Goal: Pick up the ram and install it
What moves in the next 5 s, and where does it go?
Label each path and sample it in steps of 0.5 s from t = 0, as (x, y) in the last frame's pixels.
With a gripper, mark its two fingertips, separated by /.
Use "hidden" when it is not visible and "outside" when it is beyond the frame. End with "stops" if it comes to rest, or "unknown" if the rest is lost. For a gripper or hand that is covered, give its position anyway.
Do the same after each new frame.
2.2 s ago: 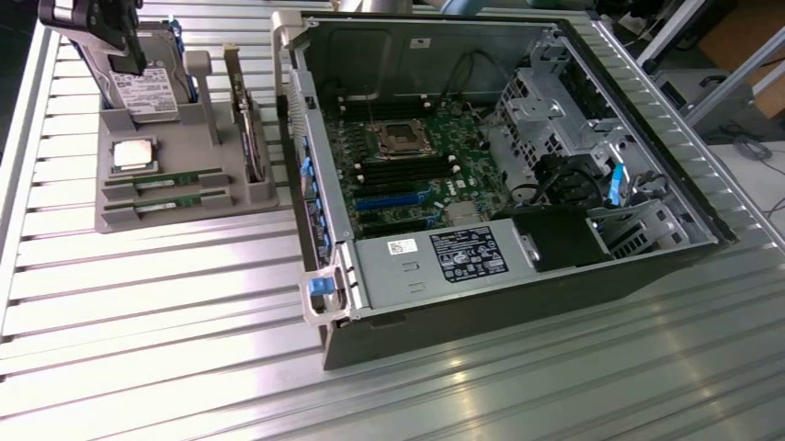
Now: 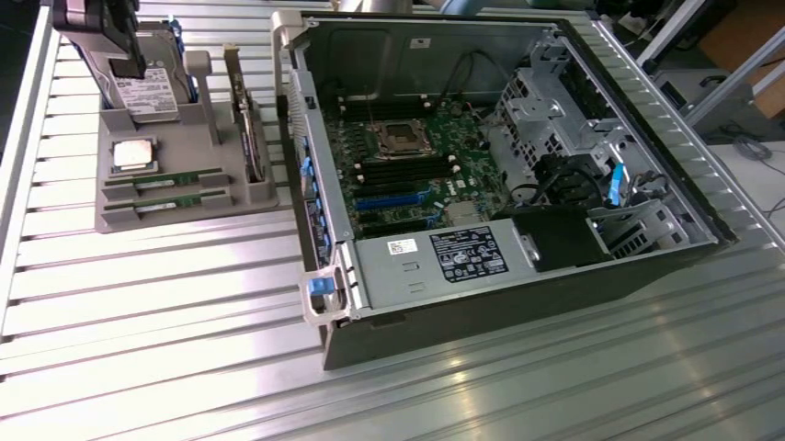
black robot gripper: (129, 76)/(129, 70) (131, 78)/(131, 72) (133, 80)/(133, 74) (136, 83)/(136, 77) (137, 85)/(137, 79) (137, 87)/(137, 81) (137, 88)/(137, 82) (138, 89)/(138, 83) stops

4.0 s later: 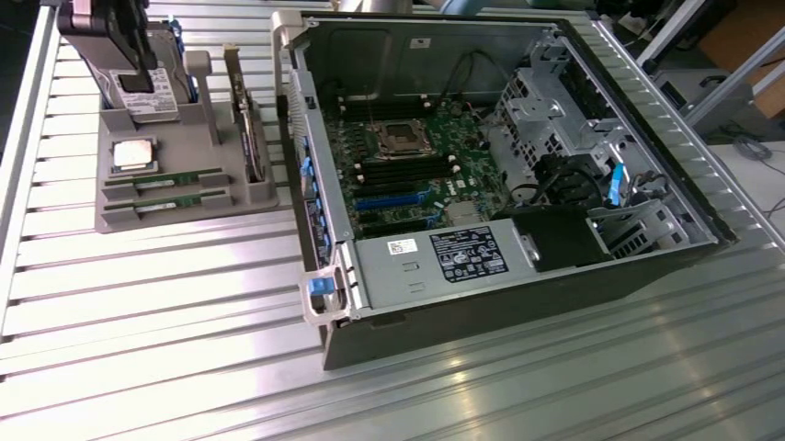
black robot gripper: (139, 91)/(139, 85) (139, 92)/(139, 86) (140, 94)/(140, 88) (141, 96)/(141, 90) (141, 97)/(141, 91) (142, 99)/(142, 93) (142, 100)/(142, 94) stops

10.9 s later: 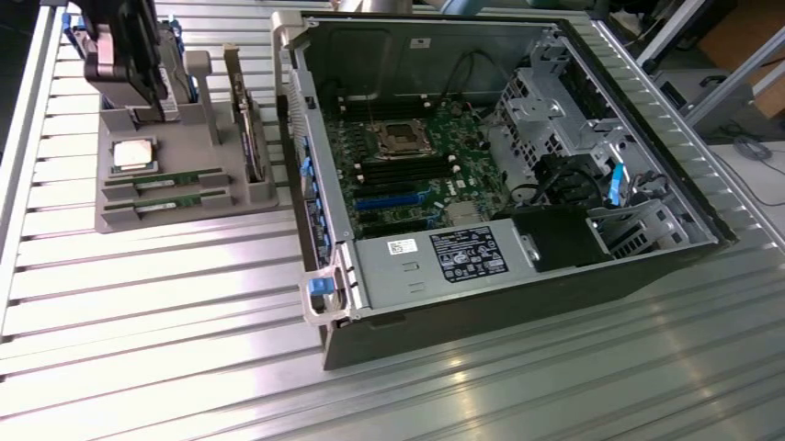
black robot gripper: (151, 121)/(151, 115) (151, 122)/(151, 116) (152, 123)/(152, 117) (153, 125)/(153, 119) (154, 127)/(154, 121) (154, 128)/(154, 122) (155, 130)/(155, 124) (156, 131)/(156, 125) stops

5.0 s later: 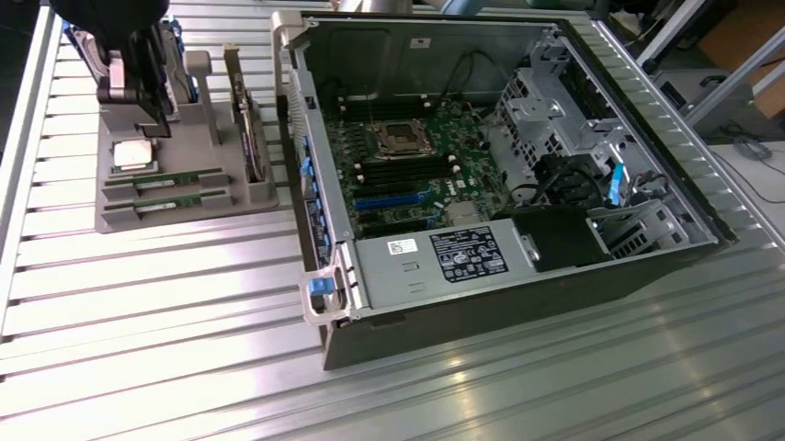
black robot gripper: (157, 136)/(157, 130) (158, 138)/(158, 132) (158, 139)/(158, 133) (158, 140)/(158, 134) (159, 142)/(159, 136) (160, 143)/(160, 137) (161, 145)/(161, 139) (162, 147)/(162, 141) stops

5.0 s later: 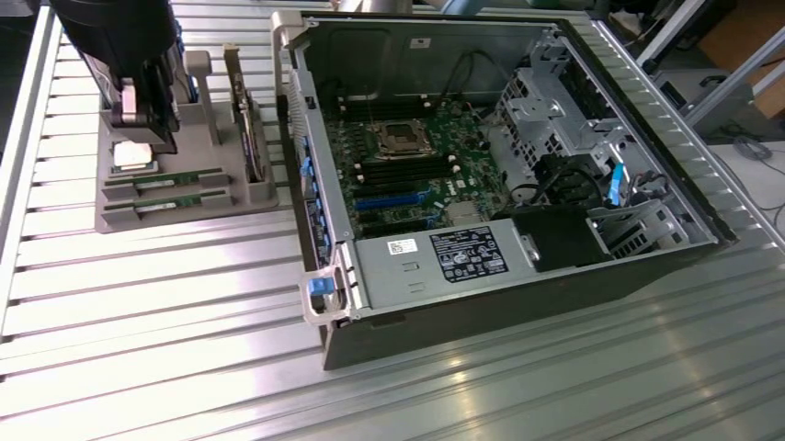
black robot gripper: (164, 152)/(164, 146) (165, 154)/(165, 148) (166, 156)/(166, 150) (166, 158)/(166, 152) (167, 160)/(167, 154) (168, 162)/(168, 155) (168, 163)/(168, 157) stops

